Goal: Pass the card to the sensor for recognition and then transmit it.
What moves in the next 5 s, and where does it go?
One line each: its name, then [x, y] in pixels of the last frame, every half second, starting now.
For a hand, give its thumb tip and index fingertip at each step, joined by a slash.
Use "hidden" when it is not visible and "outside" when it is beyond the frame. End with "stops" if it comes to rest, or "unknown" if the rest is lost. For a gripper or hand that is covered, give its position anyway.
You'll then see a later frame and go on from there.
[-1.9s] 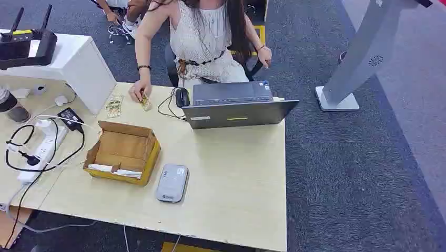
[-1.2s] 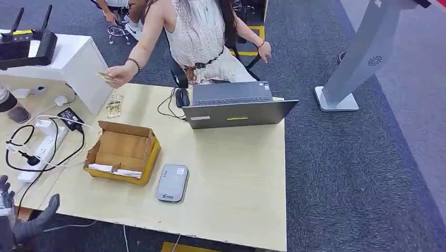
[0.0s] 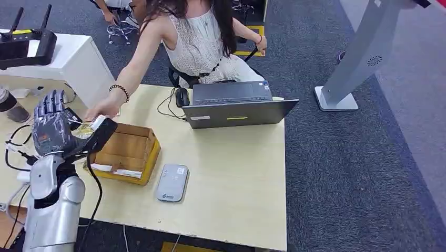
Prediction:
yellow printed card: [84, 131] [88, 114] [86, 107] [94, 111] [145, 126] [167, 160] hidden [132, 121] [93, 102] [95, 96] [136, 105]
robot hand: [89, 136]/[61, 92] [90, 125]/[68, 74] [86, 111]/[81, 99] [94, 115]/[90, 104] [148, 130]/[147, 118] [168, 164]/[165, 151] [173, 166]/[169, 154] [131, 125]/[128, 113] [91, 107]/[86, 95] [92, 113]/[85, 89] [121, 135]/[105, 90]
human hand on the left: [87, 120]/[91, 125] [83, 105]/[100, 115] [85, 103]/[91, 109] [171, 78]/[173, 83] [215, 79]/[215, 84] [217, 79]/[216, 84] [221, 77]/[220, 84] [217, 67]/[219, 73] [95, 96]/[96, 109] [92, 94]/[94, 101] [134, 95]/[128, 98]
human hand on the right: [259, 49]/[263, 55] [257, 49]/[262, 54] [257, 49]/[262, 54] [259, 53]/[264, 58] [260, 59]/[265, 65] [259, 61]/[264, 68] [259, 61]/[263, 68] [251, 76]/[256, 80] [226, 82]/[231, 85] stops

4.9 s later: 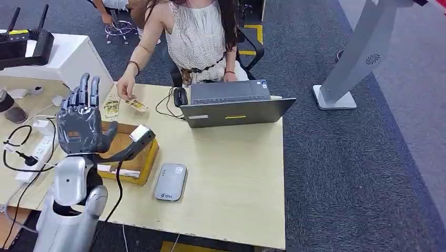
robot hand: [115, 123]/[96, 78] [144, 181]/[138, 136] [122, 183]/[104, 141] [108, 183]/[84, 143] [112, 182]/[91, 142] [117, 183]/[99, 145] [118, 185]/[101, 148] [118, 185]/[102, 149] [117, 180]/[107, 156] [114, 178]/[112, 167] [113, 178]/[110, 167]
human hand on the left: [130, 96]/[125, 99] [148, 92]/[139, 96] [156, 95]/[152, 103] [162, 96]/[159, 107] stops

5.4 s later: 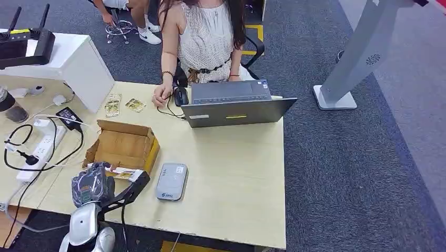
yellow printed card: [124, 172] [124, 172] [126, 172] [127, 172] [125, 171] [118, 167] [108, 157] [89, 124] [101, 107] [130, 101] [132, 103]
robot hand: [111, 178]/[108, 165] [116, 185]/[99, 150] [119, 182]/[109, 157] [123, 180]/[118, 164] [123, 177]/[121, 166] [115, 172]/[112, 162] [105, 163]/[101, 153] [85, 129]/[80, 119] [86, 122]/[74, 99] [81, 155]/[47, 119] [55, 195]/[0, 168]
human hand on the left: [164, 97]/[162, 105] [164, 97]/[162, 105] [164, 97]/[162, 105] [164, 97]/[162, 105] [161, 96]/[159, 104] [153, 93]/[154, 101] [139, 94]/[142, 101] [100, 110]/[105, 116] [105, 103]/[103, 109] [138, 91]/[132, 94] [153, 90]/[147, 95]

